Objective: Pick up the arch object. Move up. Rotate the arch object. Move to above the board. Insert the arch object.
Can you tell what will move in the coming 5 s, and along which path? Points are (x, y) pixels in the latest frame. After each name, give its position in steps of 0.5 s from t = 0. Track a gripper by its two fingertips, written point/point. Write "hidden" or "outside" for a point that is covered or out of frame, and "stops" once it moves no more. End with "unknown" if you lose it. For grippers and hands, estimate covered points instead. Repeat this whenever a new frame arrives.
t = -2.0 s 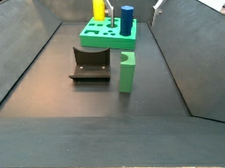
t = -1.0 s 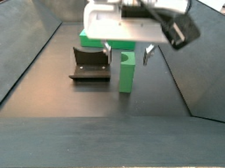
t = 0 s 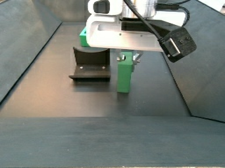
green arch block: (125, 72) (123, 70) (123, 61) (132, 37) (141, 14) (145, 7) (146, 15) (143, 32) (140, 46) (139, 54) (138, 56)
gripper: (121, 69)/(134, 70) (119, 67)/(132, 69) (119, 58)/(132, 59) (126, 38)/(140, 39) (137, 8)/(152, 10) outside (141, 7)/(155, 7) (138, 30)/(151, 29) (135, 47)/(147, 47) (134, 54)/(145, 54) (127, 52)/(152, 52)

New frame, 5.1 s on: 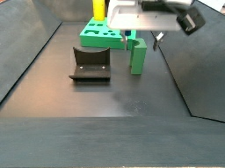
green arch block: (138, 56) (138, 56) (138, 56) (138, 56) (138, 56) (138, 56) (138, 56) (138, 56) (139, 54) (144, 43) (151, 26)
gripper: (127, 49)/(152, 49) (129, 33)/(157, 34) (130, 32)/(158, 37) (132, 31)/(157, 39) (135, 29)/(154, 40) (138, 29)/(150, 41) (141, 29)/(147, 42) (140, 41)/(145, 55) (139, 54)/(141, 60) (145, 42)/(148, 48) (152, 24)/(156, 29)

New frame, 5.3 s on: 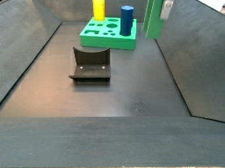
green arch block: (155, 16) hidden hidden hidden hidden hidden hidden hidden hidden (109, 0) (102, 3)
gripper: (157, 11)/(161, 15) outside outside outside outside outside outside outside outside outside (97, 2)/(106, 3)

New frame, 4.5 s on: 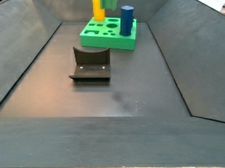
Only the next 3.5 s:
green arch block: (109, 0) (102, 3) (97, 7) (93, 14) (91, 19) (93, 20) (95, 24) (95, 29)
gripper: outside (97, 2)/(106, 3) (93, 5)/(102, 6) (90, 14)/(99, 15) (86, 17)/(94, 18) (91, 18)/(99, 19) (92, 22)/(100, 22) (91, 30)/(99, 30)

